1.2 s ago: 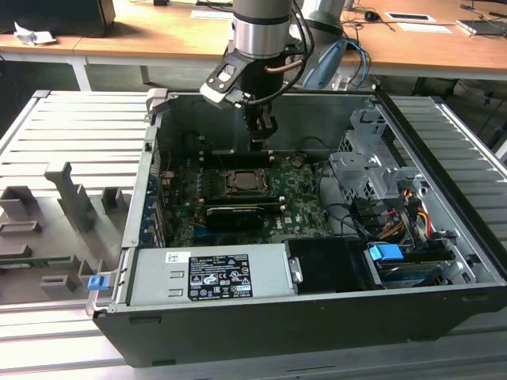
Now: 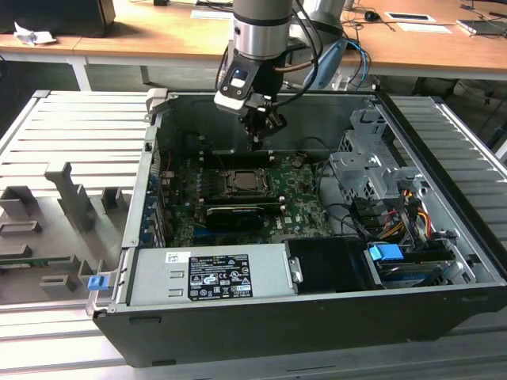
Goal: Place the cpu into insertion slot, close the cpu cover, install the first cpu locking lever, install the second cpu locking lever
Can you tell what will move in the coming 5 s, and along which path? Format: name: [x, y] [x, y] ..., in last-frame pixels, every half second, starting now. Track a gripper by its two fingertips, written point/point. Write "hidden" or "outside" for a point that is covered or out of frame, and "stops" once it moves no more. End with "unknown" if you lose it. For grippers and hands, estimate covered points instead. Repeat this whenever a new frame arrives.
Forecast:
gripper: [255, 151]/[254, 151] [254, 151]/[254, 151] [254, 151]/[254, 151] [254, 151]/[253, 151] [253, 150]/[253, 150] [253, 150]/[252, 150] [252, 150]/[252, 150] [252, 150]/[251, 150] [249, 151]/[249, 151] [234, 153]/[233, 153] [218, 155]/[218, 155]

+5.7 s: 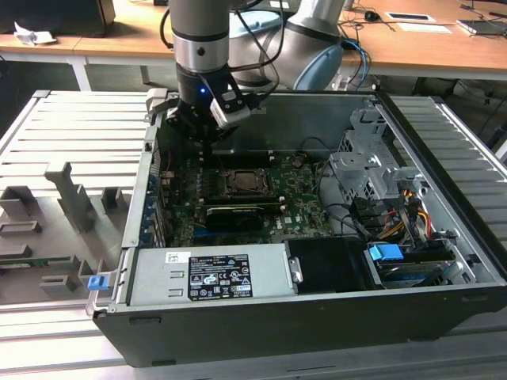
first metal CPU locking lever: [221, 162] [221, 162] [224, 161] [230, 159] [234, 160] [238, 161] [242, 162] [242, 165] stops
gripper: [207, 158]/[206, 158] [206, 154]/[206, 154] [213, 152]/[212, 152] [232, 152]/[232, 152] [241, 153]/[240, 153] [241, 156]/[240, 156] [243, 158]/[243, 158] [245, 161]/[245, 161] [251, 164]/[251, 164] stops

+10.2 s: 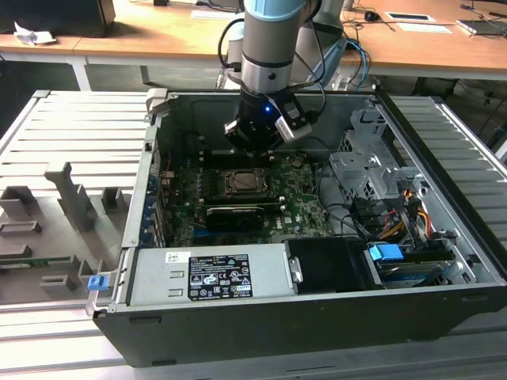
gripper: [255, 166]/[255, 166] [256, 160]/[256, 160] [256, 162]/[256, 162] [256, 163]/[256, 163] [257, 164]/[256, 164] [257, 165]/[256, 165] [257, 167]/[257, 167] [257, 168]/[257, 168] [258, 179]/[257, 179] [259, 188]/[258, 188] [243, 189]/[242, 189]

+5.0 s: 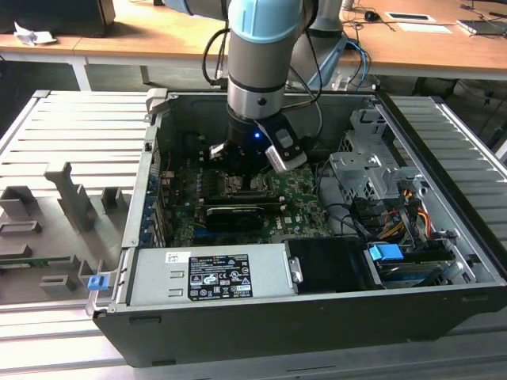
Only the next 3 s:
gripper: [243, 189]/[242, 189] [231, 192]/[231, 192] [231, 192]/[231, 192] [231, 193]/[231, 193] [231, 194]/[230, 194] [227, 197]/[227, 197] [224, 196]/[223, 196]

